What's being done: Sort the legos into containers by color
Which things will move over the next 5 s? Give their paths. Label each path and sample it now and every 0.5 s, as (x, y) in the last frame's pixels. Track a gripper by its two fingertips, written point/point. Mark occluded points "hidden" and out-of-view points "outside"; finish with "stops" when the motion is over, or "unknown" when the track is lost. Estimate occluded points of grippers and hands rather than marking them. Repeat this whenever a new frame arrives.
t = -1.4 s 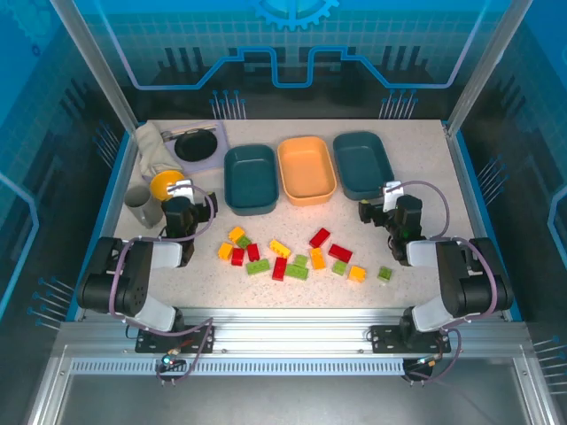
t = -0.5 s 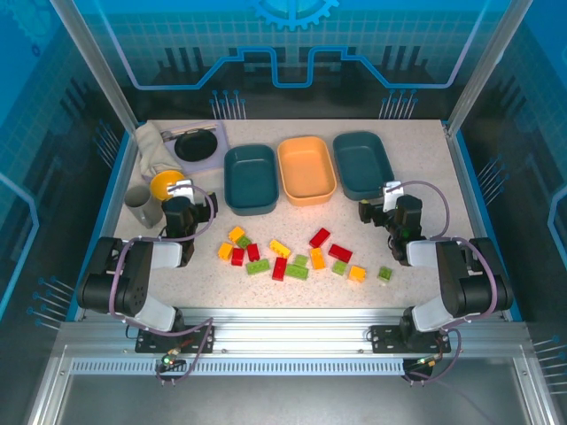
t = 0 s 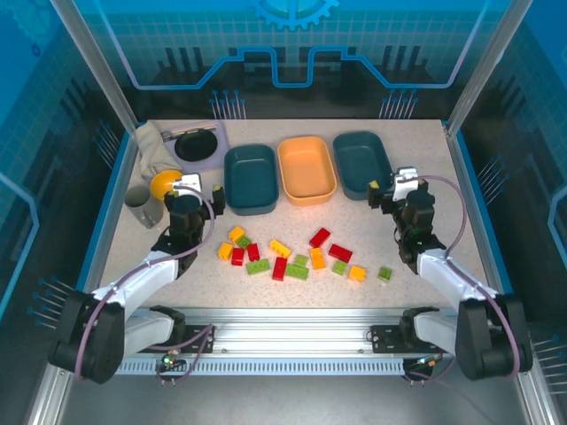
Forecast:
small green lego brick: (384, 274) (384, 274) (384, 274) (384, 274) (384, 274) (378, 242) (371, 210) (364, 181) stops
robot's left gripper: (180, 190)/(213, 187) (176, 152)/(208, 138) (198, 178)/(227, 161) (250, 230)/(279, 225) (276, 238)/(304, 238) (279, 237)/(307, 237) (282, 233)/(310, 232) (280, 190)/(306, 181) (281, 171)/(305, 159) (293, 156)/(316, 145) (254, 206)/(279, 195)
robot's right gripper: (376, 183)/(409, 180) (402, 132)/(433, 150) (370, 205)/(399, 216) (372, 250)/(396, 264) (372, 264)/(393, 277) (375, 270)/(390, 278) (379, 259)/(388, 263) (359, 176)/(367, 180) (355, 177)/(363, 180) (353, 172)/(368, 179) (327, 156)/(346, 160)

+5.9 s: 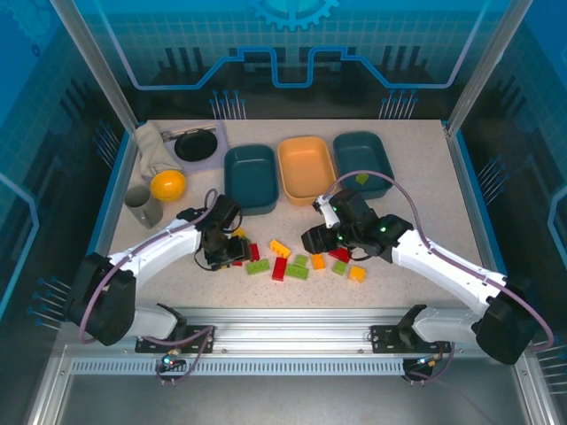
red lego brick: (237, 257) (237, 257) (237, 257) (240, 257) (240, 256) (245, 241) (268, 210) (304, 175) (310, 186) stops
robot's left gripper: (229, 265)/(245, 260) (227, 266)/(245, 263) (230, 258)/(246, 257) (233, 259)/(247, 258) (236, 258)/(246, 258) (236, 252)/(246, 251) (263, 207)/(273, 206) (304, 171)/(313, 169) (303, 187)/(316, 183) (286, 179)/(304, 173) (220, 242)/(242, 234)
robot's right gripper: (305, 240)/(321, 233) (304, 240)/(320, 233) (304, 238)/(320, 231) (306, 236)/(322, 230) (314, 226)/(331, 223) (322, 210)/(339, 210) (328, 194)/(345, 196) (330, 186)/(346, 188) (336, 182)/(352, 186) (328, 186)/(345, 187) (282, 228)/(296, 217)

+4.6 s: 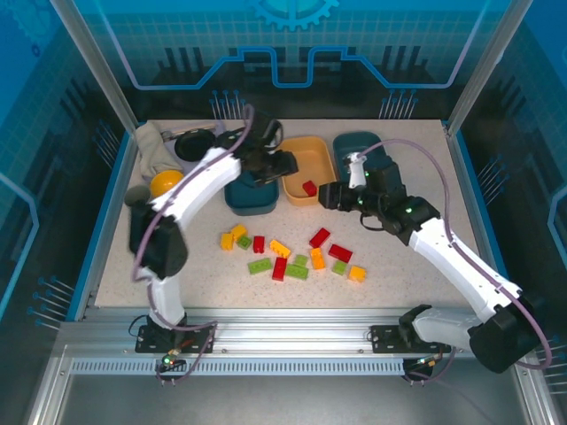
small yellow lego brick: (227, 242) (227, 242) (226, 241) (226, 240) (223, 236) (241, 179) (251, 182) stops
robot's left gripper: (273, 179)/(292, 172) (216, 247)/(237, 238) (215, 249)/(232, 243) (221, 244)/(234, 242) (220, 238)/(229, 236) (237, 181)/(245, 178) (246, 184)/(255, 182) (243, 185)/(261, 179) (244, 180)/(265, 172) (243, 234)/(265, 228) (242, 250)/(264, 243)
robot's right gripper: (320, 191)/(337, 189) (278, 234)/(291, 223) (276, 234)/(290, 223) (276, 232)/(290, 221) (280, 228)/(294, 218) (308, 181)/(325, 180) (309, 176)/(325, 179) (319, 188)/(336, 190) (333, 206)/(352, 207) (330, 223)/(349, 221) (318, 233)/(339, 234)

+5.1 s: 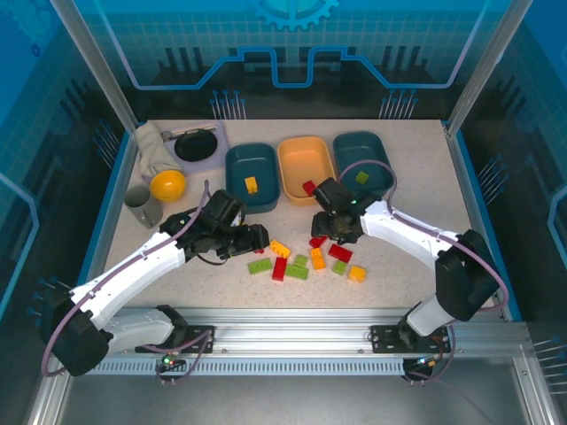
long red lego brick: (320, 237) (320, 237) (320, 237) (322, 234) (314, 214) (305, 194) (298, 184) (294, 186) stops
small yellow lego brick: hidden hidden (240, 228) (240, 228) (240, 228) (240, 228) (240, 228) (240, 228) (240, 228) (238, 226) (236, 202)
robot's left gripper: (243, 249)/(265, 242) (243, 246)/(265, 240) (243, 241)/(264, 235) (243, 241)/(264, 235) (245, 203)/(267, 193) (249, 196)/(270, 185) (246, 200)/(268, 189) (223, 226)/(245, 212) (230, 235)/(250, 221) (232, 236)/(244, 228) (225, 222)/(237, 216)
robot's right gripper: (320, 231)/(341, 234) (317, 231)/(335, 238) (314, 233)/(329, 240) (320, 229)/(328, 233) (303, 169)/(311, 170) (292, 179)/(300, 180) (290, 174)/(303, 176) (275, 184)/(293, 180) (278, 223)/(296, 216) (281, 221)/(299, 214) (284, 217)/(302, 211)

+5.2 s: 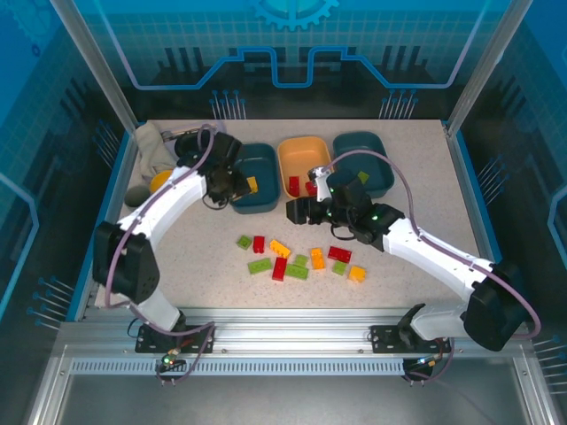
small yellow lego brick: (236, 192) (246, 191) (246, 198) (245, 198) hidden (245, 198) (245, 198) (245, 198) hidden (245, 198) hidden
small green lego brick: (339, 267) (339, 267) (339, 267) (339, 267) (339, 267) (339, 267) (340, 266) (346, 232) (353, 181) stops
robot's left gripper: (231, 198)/(243, 193) (240, 197)/(252, 194) (237, 201)/(256, 196) (249, 187)/(272, 180) (251, 237)/(273, 232) (250, 236)/(272, 231) (250, 236)/(272, 231) (253, 227)/(275, 221) (274, 189)/(296, 181) (278, 183)/(300, 175) (279, 185)/(301, 176)
robot's right gripper: (288, 206)/(306, 202) (297, 194)/(315, 193) (301, 201)/(319, 201) (327, 230)/(345, 230) (331, 265)/(346, 268) (331, 268)/(345, 273) (334, 268)/(344, 272) (336, 236)/(345, 239) (349, 174)/(357, 177) (347, 181)/(358, 186) (347, 172)/(362, 179)

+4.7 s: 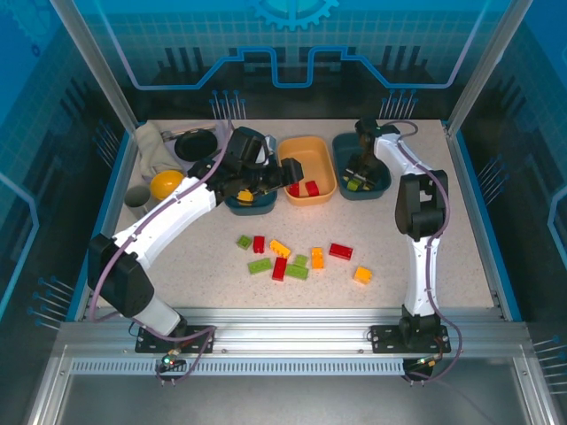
long yellow lego brick: (280, 249) (280, 249) (280, 249) (280, 249) (279, 247) (277, 219) (266, 184) (260, 176) (263, 193) (260, 197) (260, 197)
robot's left gripper: (278, 184)/(300, 175) (277, 189)/(299, 180) (266, 233)/(288, 223) (273, 257)/(289, 245) (275, 254)/(284, 247) (278, 230)/(284, 226) (256, 174)/(262, 170) (257, 179)/(263, 176) (259, 195)/(268, 193) (254, 200)/(269, 198) (254, 193)/(277, 188)
robot's right gripper: (348, 180)/(362, 187) (345, 155)/(362, 162) (311, 215)/(330, 213) (302, 249)/(319, 240) (314, 244)/(331, 237) (313, 243)/(330, 236) (298, 222)/(314, 215) (293, 213)/(310, 207) (293, 214)/(310, 210) (296, 217)/(313, 213) (299, 237)/(316, 236)

